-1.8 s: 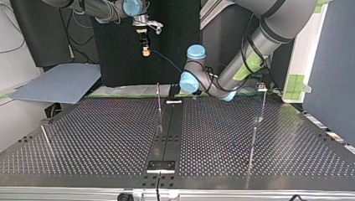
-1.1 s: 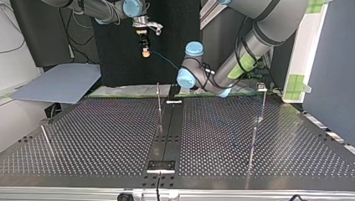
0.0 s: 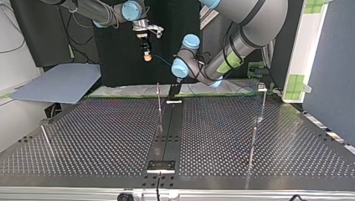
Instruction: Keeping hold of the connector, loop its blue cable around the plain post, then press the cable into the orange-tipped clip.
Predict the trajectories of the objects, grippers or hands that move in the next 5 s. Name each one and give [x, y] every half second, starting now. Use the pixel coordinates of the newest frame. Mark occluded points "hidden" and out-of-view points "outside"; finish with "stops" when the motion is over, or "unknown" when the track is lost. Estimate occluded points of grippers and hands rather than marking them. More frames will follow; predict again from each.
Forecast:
robot's left gripper: [181, 79] [175, 78] [175, 80] [175, 80] [173, 82] [172, 81] [168, 83] [167, 84] [167, 88] [170, 90] [175, 91]
robot's right gripper: [148, 57] [149, 58] [149, 58] [148, 58] [144, 60] [140, 64] [137, 68] [134, 74] [131, 77] stops

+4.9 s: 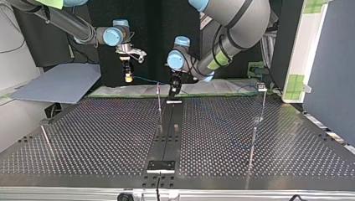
robot's left gripper: [174, 91] [173, 91] [172, 93] [173, 98] [172, 100] [172, 103] [173, 103] [173, 102] [176, 100] [171, 92] [168, 85]
robot's right gripper: [130, 78] [129, 80] [128, 81] [123, 85] [119, 88] [117, 91] [116, 92] [118, 91] stops

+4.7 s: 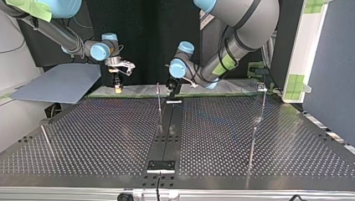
robot's left gripper: [169, 92] [168, 80] [165, 76] [162, 78] [162, 78] [162, 78] [164, 78] [169, 73] [169, 74] [169, 73] [175, 73]
robot's right gripper: [119, 89] [119, 89] [119, 89] [119, 89] [119, 89] [119, 89] [119, 89] [120, 89] [125, 81] [131, 75] [133, 75]

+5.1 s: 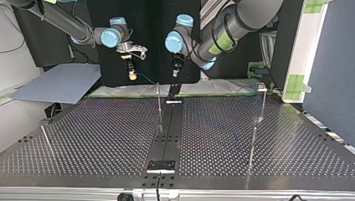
robot's left gripper: [176, 73] [181, 75] [183, 75] [182, 72] [183, 68] [178, 69] [171, 75] [168, 83] [172, 89] [176, 87] [176, 87]
robot's right gripper: [134, 76] [141, 78] [138, 74] [138, 72] [138, 74] [139, 73] [139, 76] [142, 76] [144, 76] stops

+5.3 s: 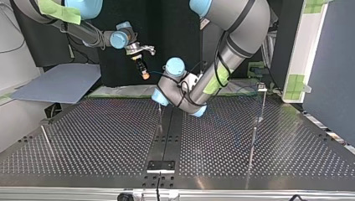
blue cable with connector: [220, 119] [221, 119] [221, 119] [221, 119] [221, 119] [221, 119] [224, 116] [225, 114] stops
robot's left gripper: [176, 82] [176, 85] [177, 84] [177, 84] [178, 79] [179, 80] [184, 75] [183, 75] [181, 76] [182, 76] [181, 81]

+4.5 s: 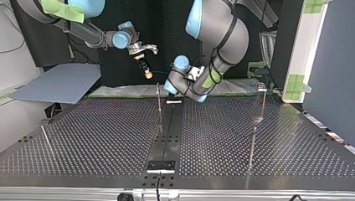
blue cable with connector: [225, 114] [225, 112] [224, 110] [224, 109] [224, 106] [225, 104] stops
robot's left gripper: [182, 76] [181, 81] [180, 85] [178, 86] [175, 88] [170, 85] [171, 83] [172, 78] [171, 79] [170, 82] [169, 82]
robot's right gripper: [149, 75] [147, 76] [143, 77] [138, 79] [135, 80] [134, 81] [134, 81] [134, 78] [132, 80] [127, 82] [129, 82]

